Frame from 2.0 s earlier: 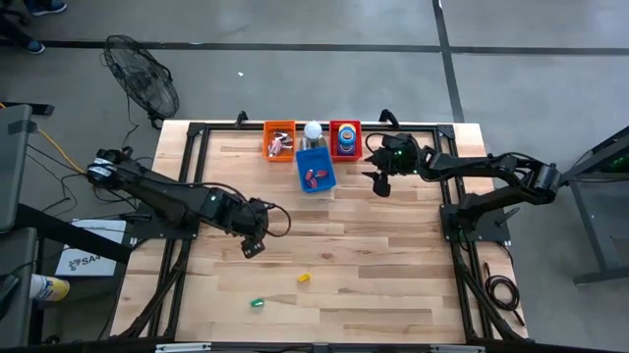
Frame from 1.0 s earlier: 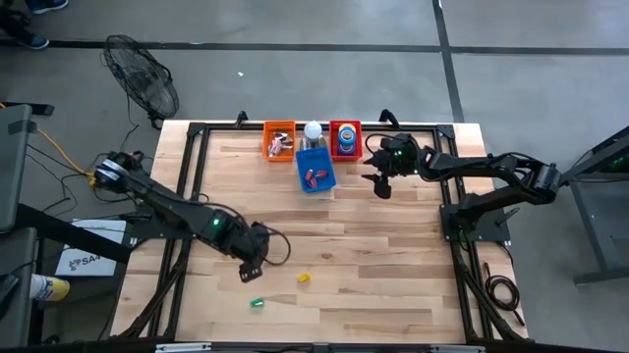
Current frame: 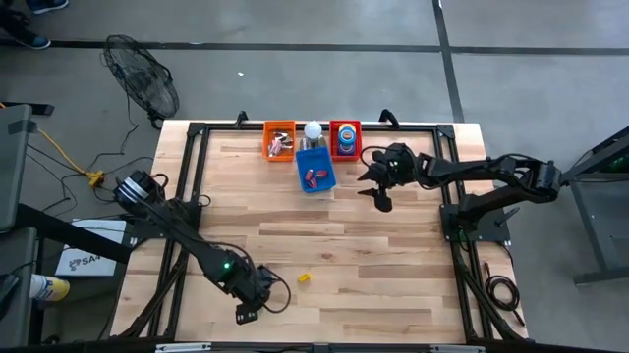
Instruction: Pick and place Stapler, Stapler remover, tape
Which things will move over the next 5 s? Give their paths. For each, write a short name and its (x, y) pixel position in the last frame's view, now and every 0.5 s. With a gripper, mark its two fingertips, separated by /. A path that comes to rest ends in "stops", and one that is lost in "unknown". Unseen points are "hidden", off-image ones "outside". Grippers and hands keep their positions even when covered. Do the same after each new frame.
robot's left gripper: (251, 289)/(254, 307) (247, 287)/(249, 305) (253, 292)/(255, 310) (256, 293)/(259, 309) (259, 292)/(260, 303) (265, 290)/(264, 297) (282, 259)/(282, 262) (292, 192)/(293, 195) (299, 172)/(300, 175) (308, 167)/(309, 170) (312, 165)/(314, 174)
robot's right gripper: (357, 193)/(357, 181) (359, 198)/(359, 186) (363, 204)/(363, 192) (364, 209)/(364, 197) (364, 214)/(364, 202) (363, 216)/(364, 204) (363, 216)/(364, 204) (363, 204)/(364, 192) (362, 198)/(363, 186) stops

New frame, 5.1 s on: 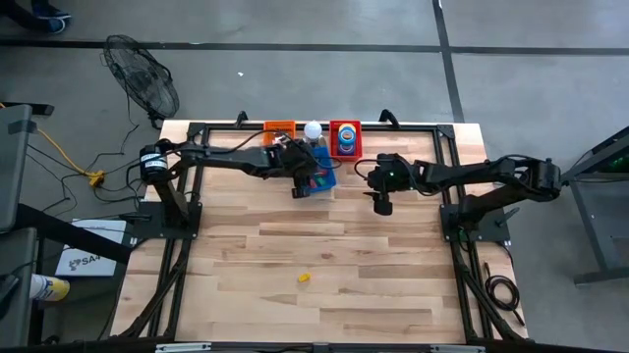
robot's left gripper: (311, 163)/(312, 174) (298, 179)/(301, 190) (291, 218)/(295, 229) (293, 240)/(296, 251) (298, 261)/(301, 273) (300, 272)/(303, 283) (306, 269)/(309, 281) (308, 273)/(309, 277) (320, 222)/(321, 226) (316, 168)/(318, 172) (315, 159)/(317, 162)
robot's right gripper: (363, 193)/(364, 181) (366, 190)/(368, 178) (372, 186)/(373, 173) (375, 192)/(376, 179) stops

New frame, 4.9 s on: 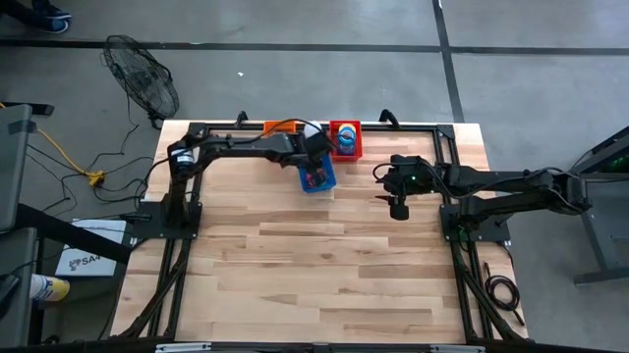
robot's left gripper: (315, 158)/(317, 161) (314, 157)/(320, 167) (319, 156)/(324, 170) (305, 156)/(310, 171) (267, 161)/(272, 176) (253, 169)/(257, 184) (248, 170)/(251, 186) stops
robot's right gripper: (375, 197)/(376, 184) (375, 197)/(376, 184) (371, 193)/(372, 180) (374, 189)/(375, 176) (389, 175)/(391, 162) (399, 177)/(400, 165) (404, 180)/(404, 167) (399, 184)/(401, 171) (395, 188)/(399, 176) stops

